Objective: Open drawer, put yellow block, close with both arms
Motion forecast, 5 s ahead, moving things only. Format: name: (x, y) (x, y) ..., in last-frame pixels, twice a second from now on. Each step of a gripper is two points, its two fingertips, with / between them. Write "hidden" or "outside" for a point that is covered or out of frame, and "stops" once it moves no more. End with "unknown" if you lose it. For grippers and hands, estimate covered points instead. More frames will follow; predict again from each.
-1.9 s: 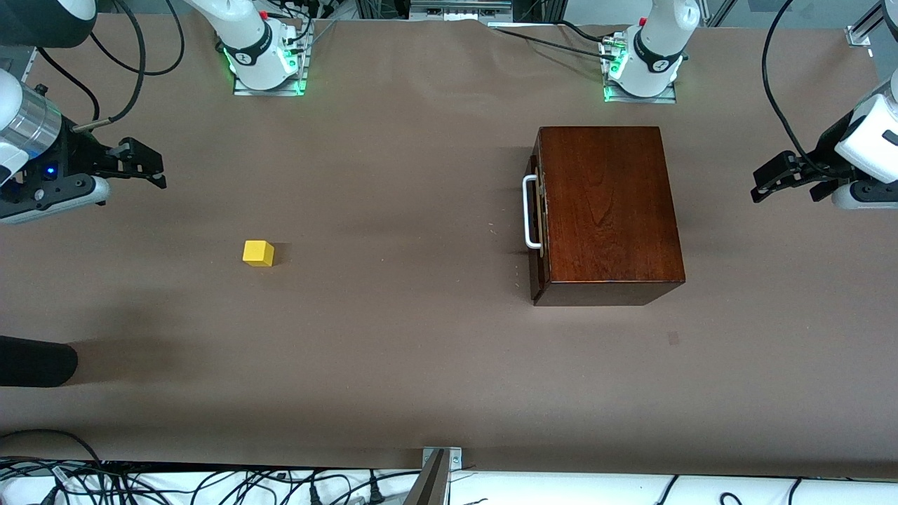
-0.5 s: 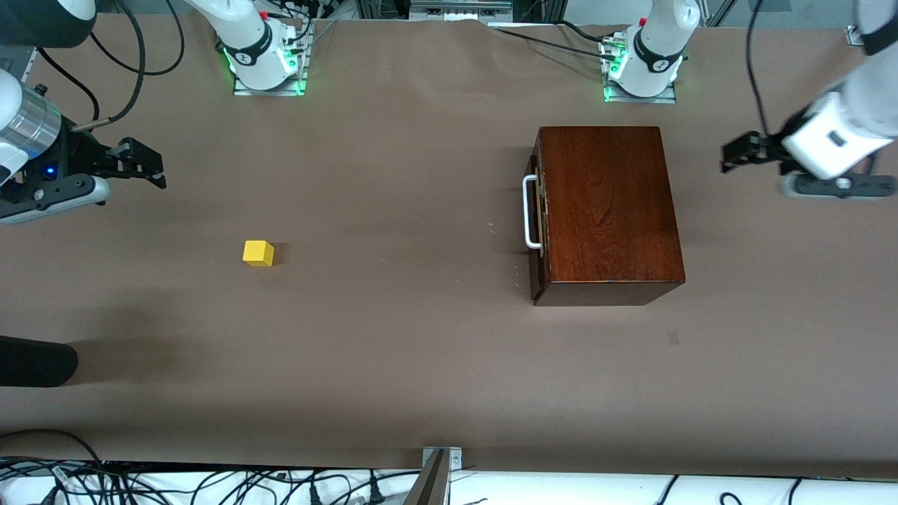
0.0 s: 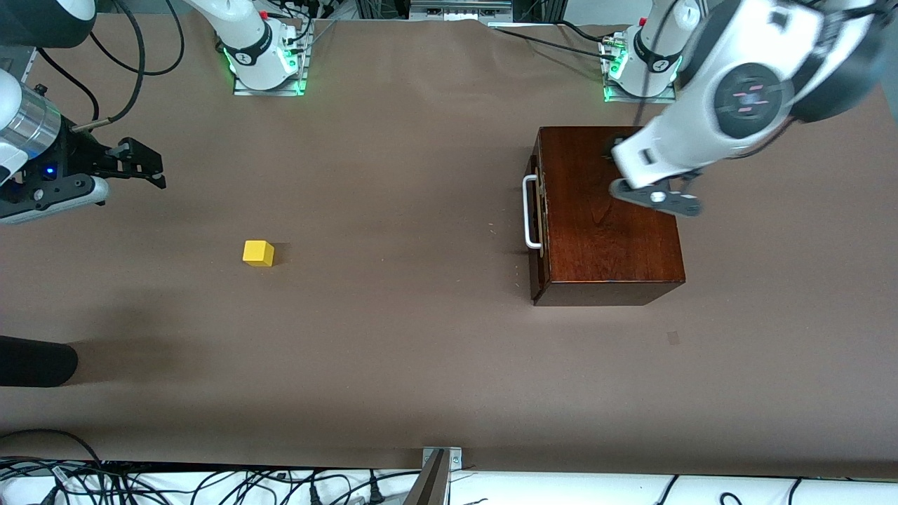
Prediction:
wooden drawer with white handle: (578, 215) (578, 215) (578, 215) (578, 215) (578, 215) (576, 215) (557, 215) (542, 215) (527, 215) (516, 215) (516, 215)
robot's left gripper: (611, 158)/(659, 172) (520, 181)/(565, 185) (492, 195)/(532, 194) (496, 201)/(535, 200) (490, 198)/(529, 197) (490, 200)/(528, 200) (468, 201)/(506, 201) (438, 199)/(476, 203) (428, 198)/(467, 202) (452, 184)/(495, 184) (557, 189)/(609, 182)
robot's right gripper: (106, 199)/(161, 184) (105, 199)/(161, 184) (106, 200)/(161, 184) (105, 200)/(160, 185) (104, 200)/(160, 185) (104, 200)/(160, 185) (103, 200)/(159, 185) (103, 200)/(159, 185) (103, 200)/(159, 185) (102, 206)/(158, 191) (137, 230)/(187, 216)

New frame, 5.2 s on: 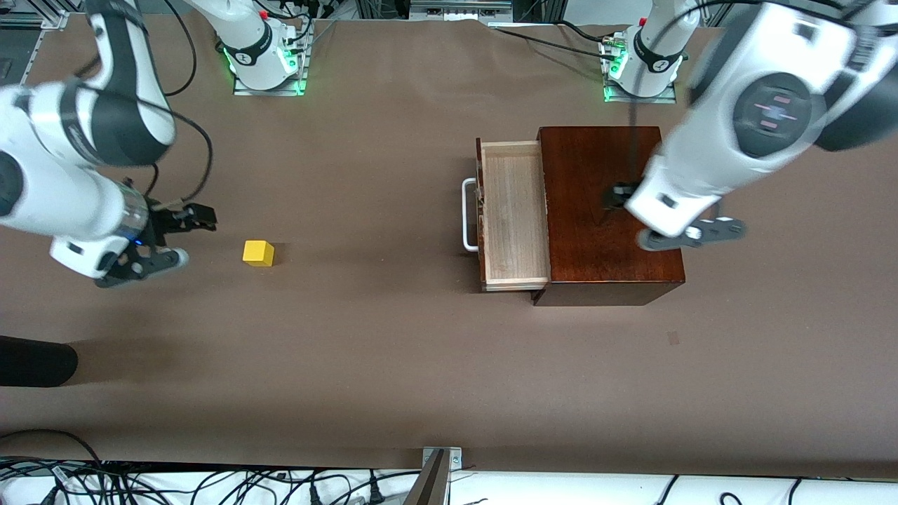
yellow block: (258, 254) (258, 254) (258, 254) (258, 254) (259, 256) (260, 258) hidden hidden (505, 185) (503, 190) (501, 196)
robot's left gripper: (616, 201)/(670, 195) (705, 201)/(764, 207) (738, 220)/(797, 224) (742, 206)/(801, 209) (743, 200)/(802, 203) stops
robot's right gripper: (165, 240)/(211, 226) (210, 262)/(250, 253) (228, 258)/(264, 256) (239, 251)/(270, 250) (249, 253)/(269, 252) (249, 256)/(272, 251) (308, 243)/(330, 227) (422, 218)/(437, 196) (488, 197)/(496, 176) (498, 197)/(500, 176) (499, 210)/(498, 190)

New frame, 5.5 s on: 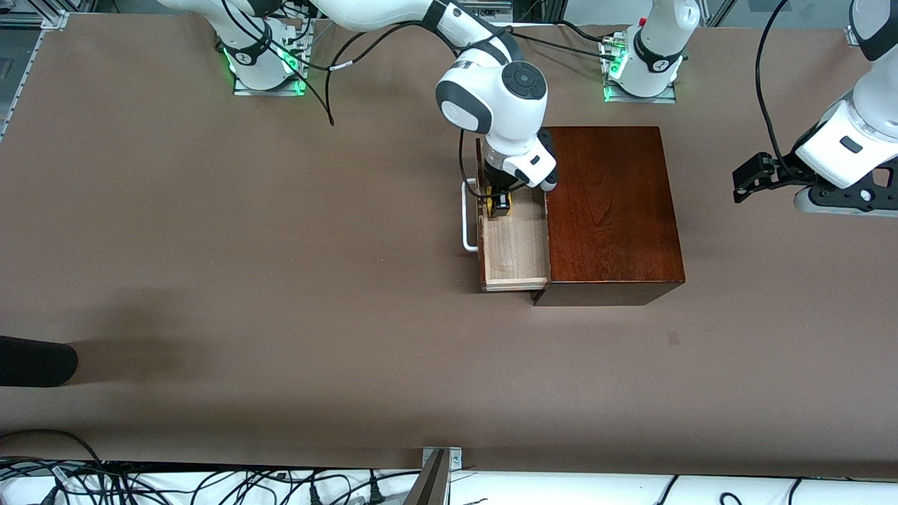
robot's left gripper: (740, 196)/(798, 199) (740, 195)/(799, 198) (738, 195)/(797, 198) (717, 181)/(775, 190) (635, 150)/(675, 185) (529, 130)/(552, 172) (477, 171)/(490, 214) (457, 189)/(459, 228) (461, 195)/(458, 232) (465, 192)/(462, 229) (483, 190)/(480, 228)
robot's right gripper: (495, 213)/(493, 194) (496, 216)/(494, 187) (493, 208)/(495, 171) (398, 228)/(419, 187) (304, 284)/(345, 243) (194, 269)/(246, 231) (142, 239)/(194, 211) (134, 218)/(188, 198) (129, 213)/(185, 199) stops

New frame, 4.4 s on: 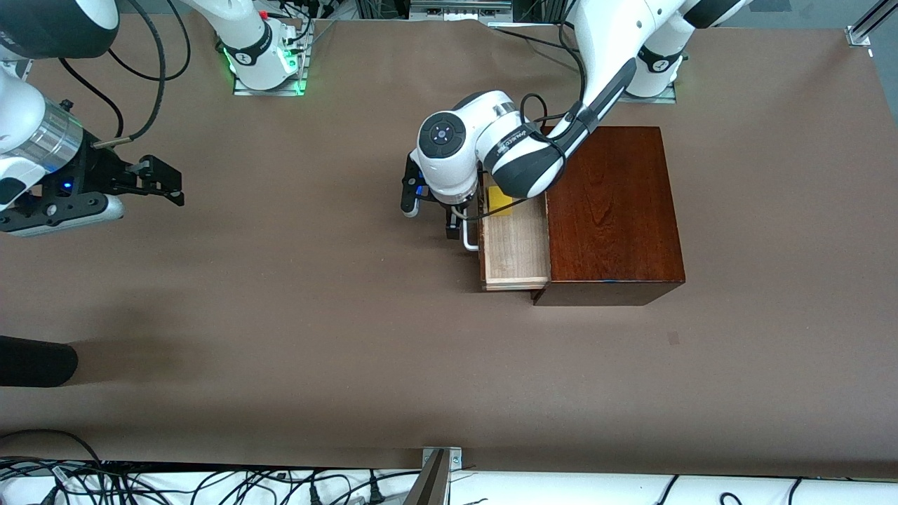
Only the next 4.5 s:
wooden drawer with white handle: (516, 215) (531, 215) (552, 215) (571, 215) stops
robot's left gripper: (462, 194)/(458, 231) (482, 190)/(479, 228) (496, 188)/(494, 227) (524, 190)/(525, 229) (518, 189)/(519, 230) (546, 184)/(561, 228) (653, 196)/(697, 234) (754, 207)/(819, 219) (770, 185)/(832, 186) (752, 179)/(810, 182)

